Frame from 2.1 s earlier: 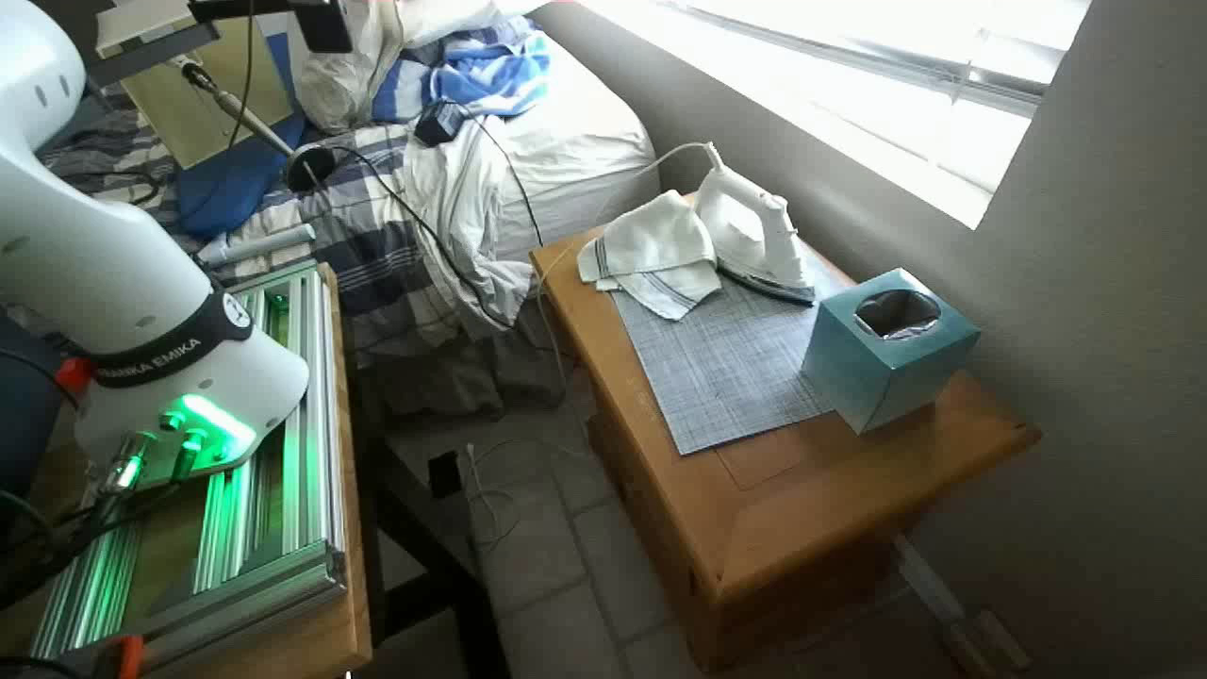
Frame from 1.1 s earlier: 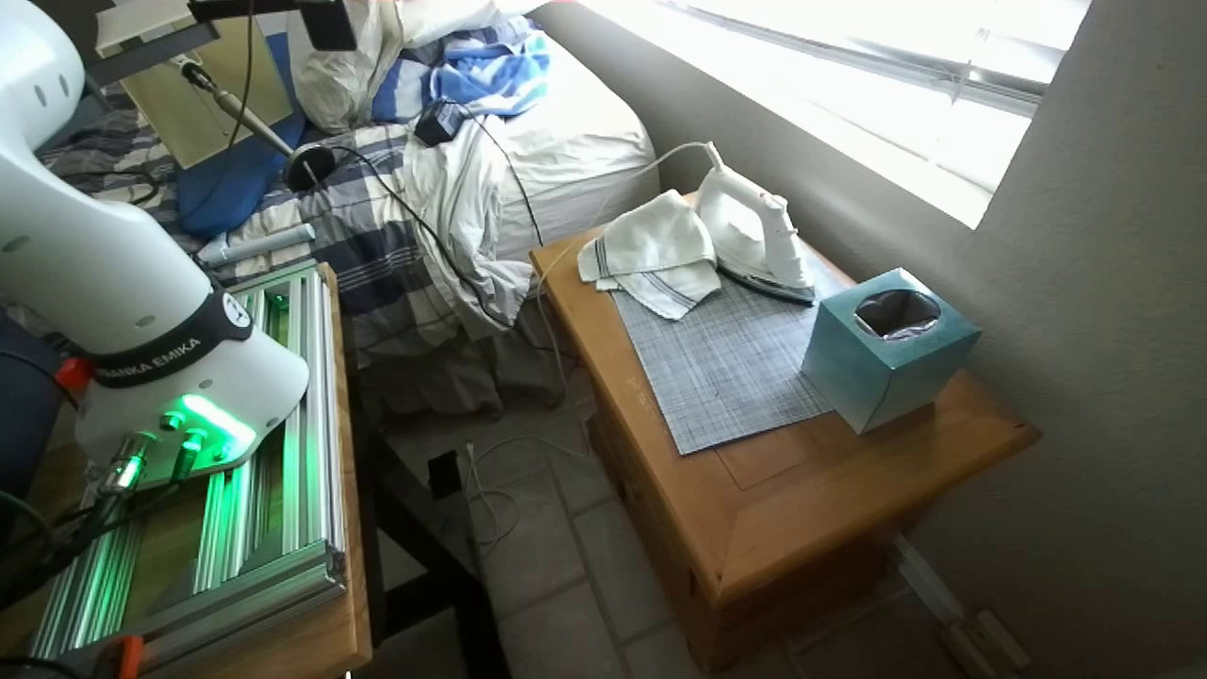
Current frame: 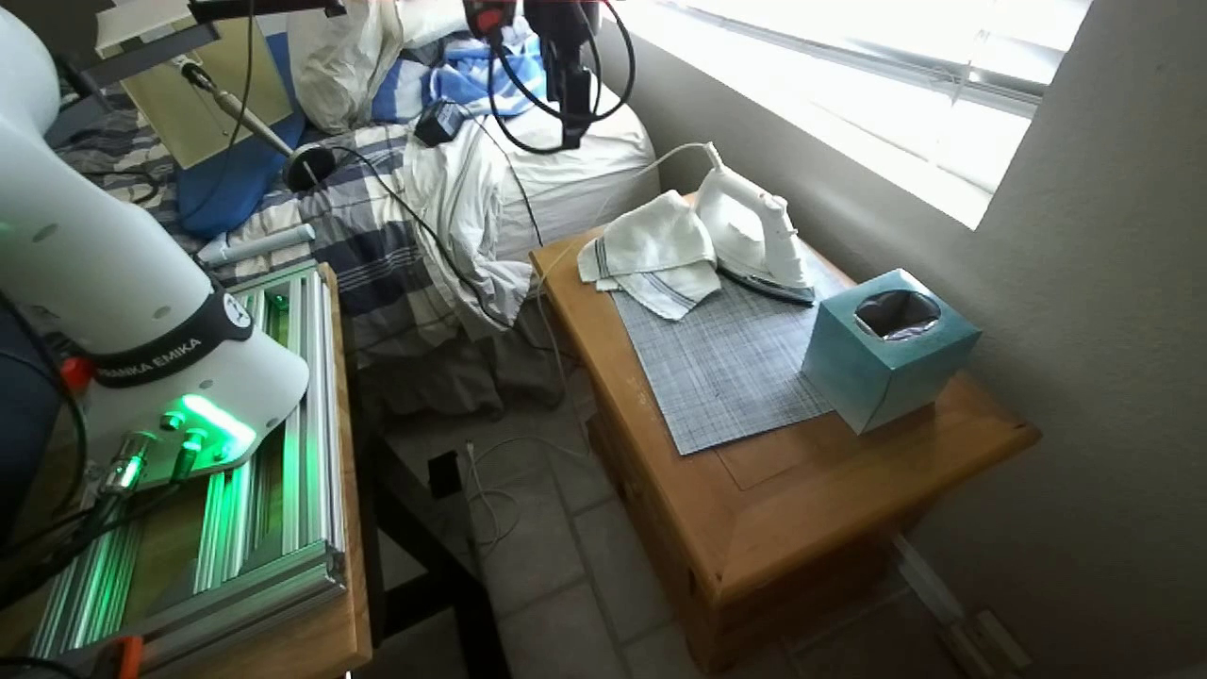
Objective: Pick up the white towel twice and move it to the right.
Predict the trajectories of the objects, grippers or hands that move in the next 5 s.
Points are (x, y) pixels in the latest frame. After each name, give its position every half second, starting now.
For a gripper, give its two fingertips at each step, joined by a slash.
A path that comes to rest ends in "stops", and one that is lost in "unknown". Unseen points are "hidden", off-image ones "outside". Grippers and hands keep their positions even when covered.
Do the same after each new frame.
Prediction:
gripper: (572, 148)/(557, 105) (598, 168)/(581, 127) (604, 176)/(589, 134) (634, 237)/(621, 193) (643, 269)/(629, 223) (643, 281)/(630, 234) (641, 279)/(629, 231) (642, 278)/(632, 232) (643, 271)/(637, 236) (647, 256)/(645, 245) (646, 250)/(645, 247)

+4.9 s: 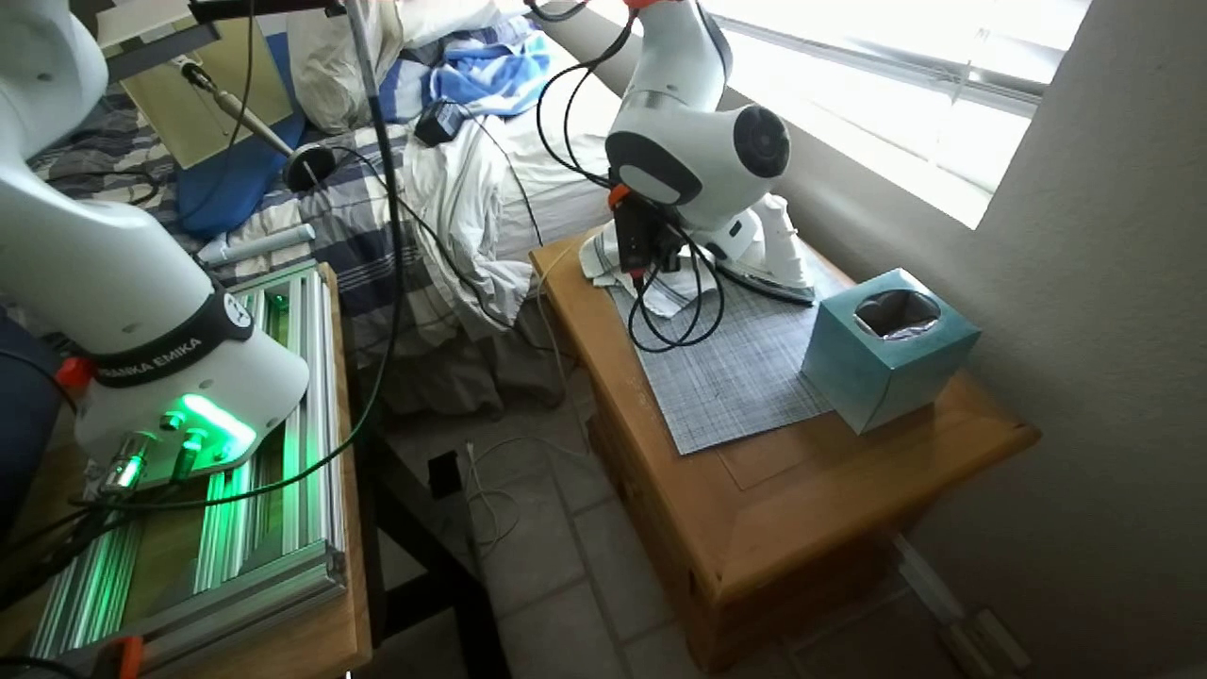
white striped towel: (653, 257) (641, 254) (632, 239) (625, 219) (618, 199) (645, 241) (678, 293) (701, 330) (699, 323) (699, 326) (700, 333)
gripper: (645, 251)/(644, 248) (639, 218)/(638, 215) (612, 146)/(612, 144) (580, 69)/(579, 66) (609, 94)/(608, 92) (666, 223)/(665, 221) (699, 325)/(698, 322) (732, 366)/(730, 355) (738, 307)/(730, 272) (675, 268)/(672, 223) (638, 257)/(650, 212)

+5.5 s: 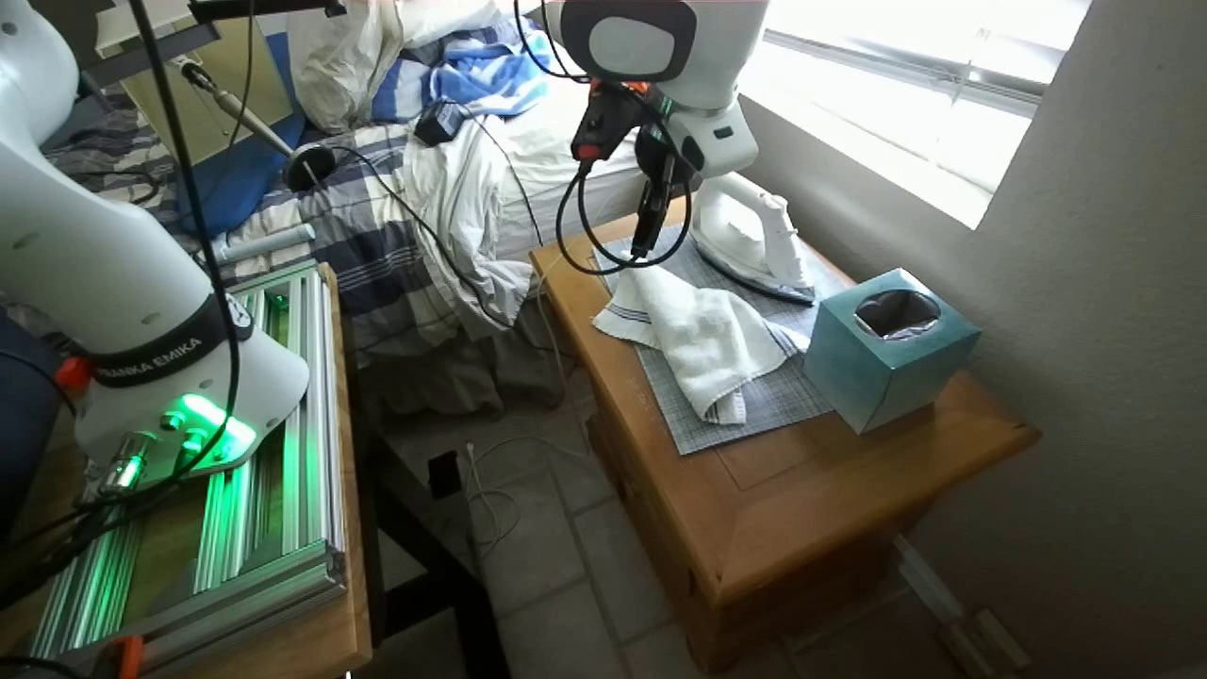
white striped towel: (702, 339) (702, 339) (702, 339) (702, 340) (704, 341) (711, 341) (713, 328) (676, 333) (630, 318) (627, 309) (653, 313)
gripper: (638, 255)/(650, 210) (629, 272)/(658, 232) (622, 295)/(660, 262) (638, 293)/(657, 278) (656, 288)/(658, 287) (671, 273)/(673, 272) (695, 257)/(698, 256) (662, 255)/(666, 254) (601, 244)/(603, 245) (624, 238)/(625, 239) (671, 251)/(672, 251)

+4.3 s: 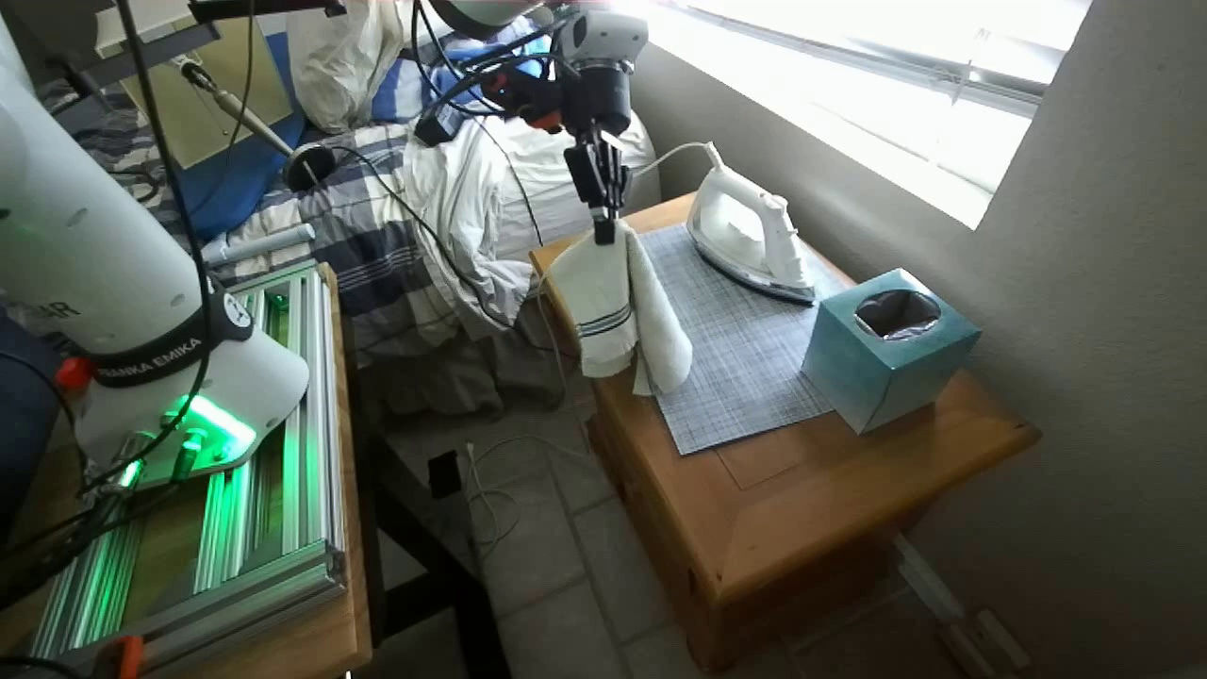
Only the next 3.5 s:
white striped towel: (619, 307) (644, 312) (663, 324) stops
gripper: (609, 241)/(611, 241) (657, 241)/(658, 241) (700, 279)/(700, 279) (712, 308)/(709, 304) (711, 269)/(707, 259) (656, 220)/(662, 203) (654, 217)/(659, 199) (666, 194)/(672, 175)

